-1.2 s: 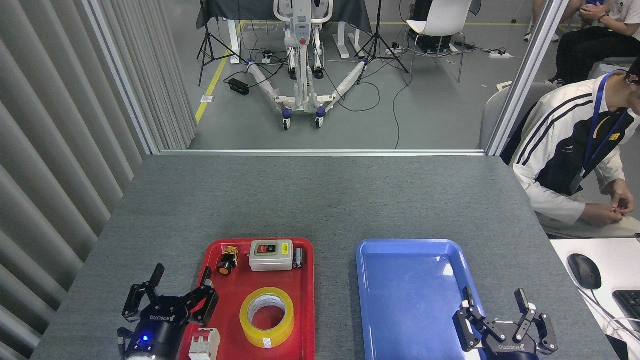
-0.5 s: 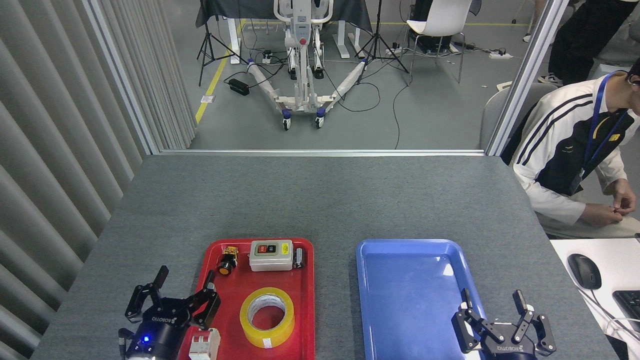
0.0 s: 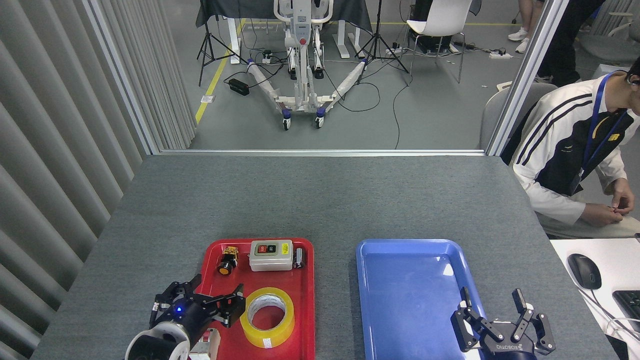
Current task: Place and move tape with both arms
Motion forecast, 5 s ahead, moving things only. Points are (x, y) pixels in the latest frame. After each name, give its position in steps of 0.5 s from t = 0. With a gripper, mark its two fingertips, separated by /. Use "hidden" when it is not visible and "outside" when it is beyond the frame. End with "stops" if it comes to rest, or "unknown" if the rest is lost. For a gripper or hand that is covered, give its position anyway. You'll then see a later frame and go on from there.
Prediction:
yellow tape roll: (267, 317) (267, 317) (273, 315) (296, 305) (345, 287) (363, 292) (371, 305) (391, 303) (433, 292) (457, 294) (445, 308)
robot's left gripper: (204, 277)/(242, 286) (224, 286)/(257, 301) (248, 300)/(254, 303) (281, 290)/(281, 290) (345, 273)/(345, 273) (357, 278)/(357, 278) (366, 293)/(366, 294) (336, 267)/(349, 284) (224, 254)/(261, 264) (200, 261)/(242, 266) (198, 263)/(240, 268)
robot's right gripper: (512, 290)/(464, 289) (509, 289)/(461, 289) (505, 290)/(457, 290) (498, 290)/(450, 291) (461, 284)/(419, 302) (409, 304)/(381, 348) (356, 328)/(352, 335) (355, 331)/(355, 331) (420, 288)/(420, 288) (434, 309)/(434, 309) (454, 300)/(416, 308)

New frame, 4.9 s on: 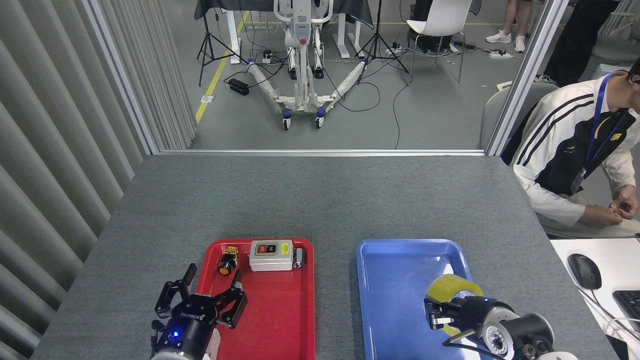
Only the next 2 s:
yellow tape roll: (456, 304) (412, 325) (416, 338) stops
robot's right gripper: (456, 298)/(419, 308) (448, 282)/(411, 290) (497, 278)/(454, 280) (508, 282)/(464, 281) (509, 281)/(464, 281)

